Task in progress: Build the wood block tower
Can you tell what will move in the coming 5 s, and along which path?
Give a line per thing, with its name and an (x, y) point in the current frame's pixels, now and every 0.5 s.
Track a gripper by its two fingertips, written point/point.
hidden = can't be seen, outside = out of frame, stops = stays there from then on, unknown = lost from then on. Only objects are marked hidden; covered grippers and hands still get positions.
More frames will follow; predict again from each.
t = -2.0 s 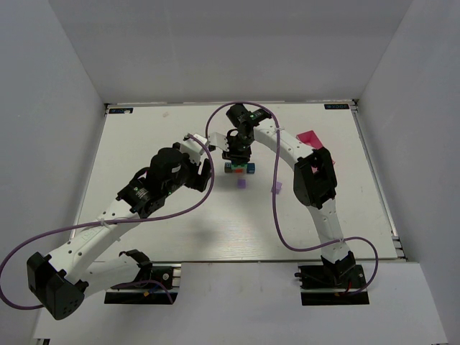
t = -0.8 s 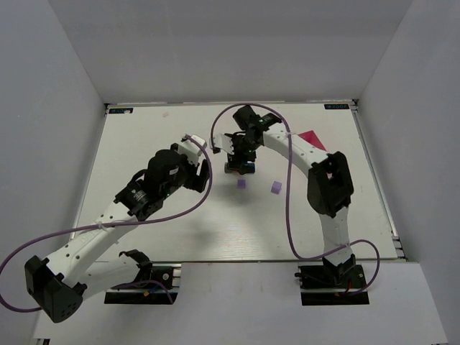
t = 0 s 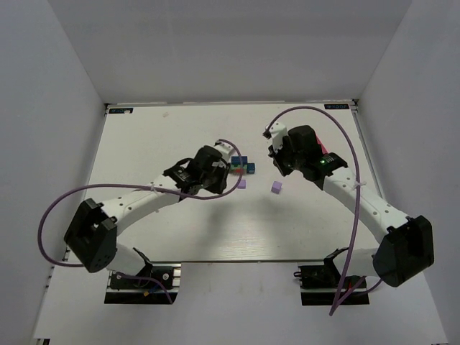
purple cube: (276, 187) (276, 187) (276, 187) hidden hidden hidden hidden (256, 152) (247, 155) (241, 156) (239, 156)
left gripper: (218, 167)/(229, 171) (231, 171)/(243, 177) (232, 174)/(245, 180) (224, 174)/(235, 182) (223, 175)/(234, 183) (223, 175)/(234, 183) (222, 175)/(233, 183) (220, 175)/(231, 183) (218, 174)/(228, 180) stops
right gripper: (281, 173)/(273, 156) (279, 179)/(273, 156) (279, 185)/(272, 163) (281, 191)/(269, 176) (279, 192)/(267, 179) (277, 190)/(267, 179) (270, 173)/(262, 164) (259, 155)/(253, 147) (249, 157)/(243, 150) (244, 157)/(237, 151) (242, 157)/(235, 152)

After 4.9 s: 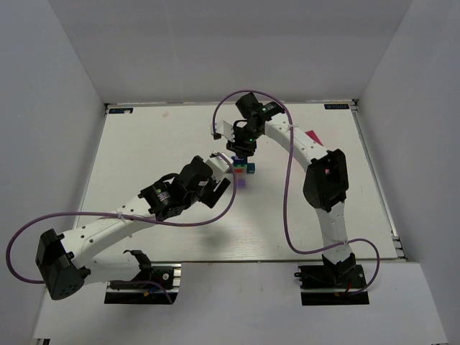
left gripper: (217, 173)/(228, 180) (217, 173)/(228, 180) (217, 173)/(228, 180) (217, 173)/(228, 180) (217, 173)/(228, 180) (217, 173)/(228, 180) (217, 173)/(228, 180) (216, 174)/(227, 180) (219, 176)/(229, 182) (232, 181)/(244, 185) (235, 183)/(249, 186)
right gripper: (242, 157)/(235, 152) (242, 157)/(235, 152) (242, 158)/(235, 152) (242, 158)/(235, 152) (242, 158)/(235, 152) (242, 159)/(235, 152) (243, 162)/(234, 150) (248, 164)/(236, 151) (269, 169)/(258, 157) (294, 174)/(285, 159) (298, 176)/(289, 158)

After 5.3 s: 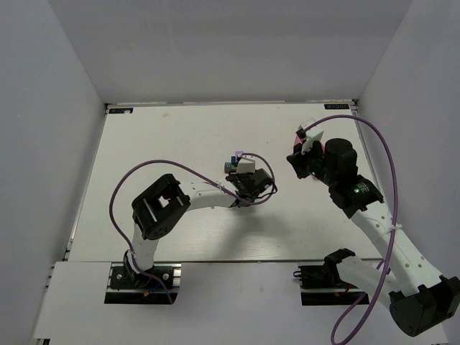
left gripper: (235, 183)/(249, 185) (236, 183)/(248, 185) (237, 183)/(246, 185) (237, 183)/(246, 185) (238, 185)/(247, 187) (241, 187)/(250, 188) (240, 172)/(248, 174) (235, 151)/(244, 152) (233, 147)/(242, 148) (233, 149)/(242, 150) (234, 152)/(243, 153)

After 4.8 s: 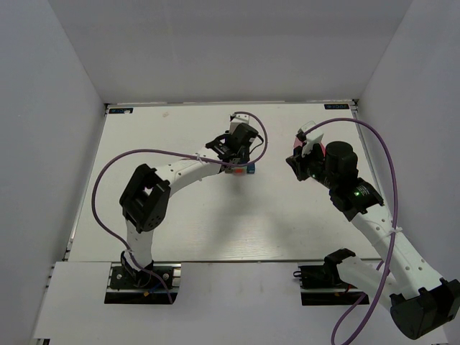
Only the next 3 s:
left gripper: (234, 152)/(243, 153) (234, 152)/(243, 153) (235, 153)/(244, 154) (236, 153)/(244, 155) (233, 152)/(247, 154) (220, 146)/(247, 149) (203, 146)/(224, 146)
right gripper: (300, 180)/(287, 160) (300, 180)/(287, 160) (300, 180)/(287, 160) (300, 180)/(287, 160) (300, 180)/(287, 160) (298, 181)/(286, 161) (290, 185)/(281, 167)

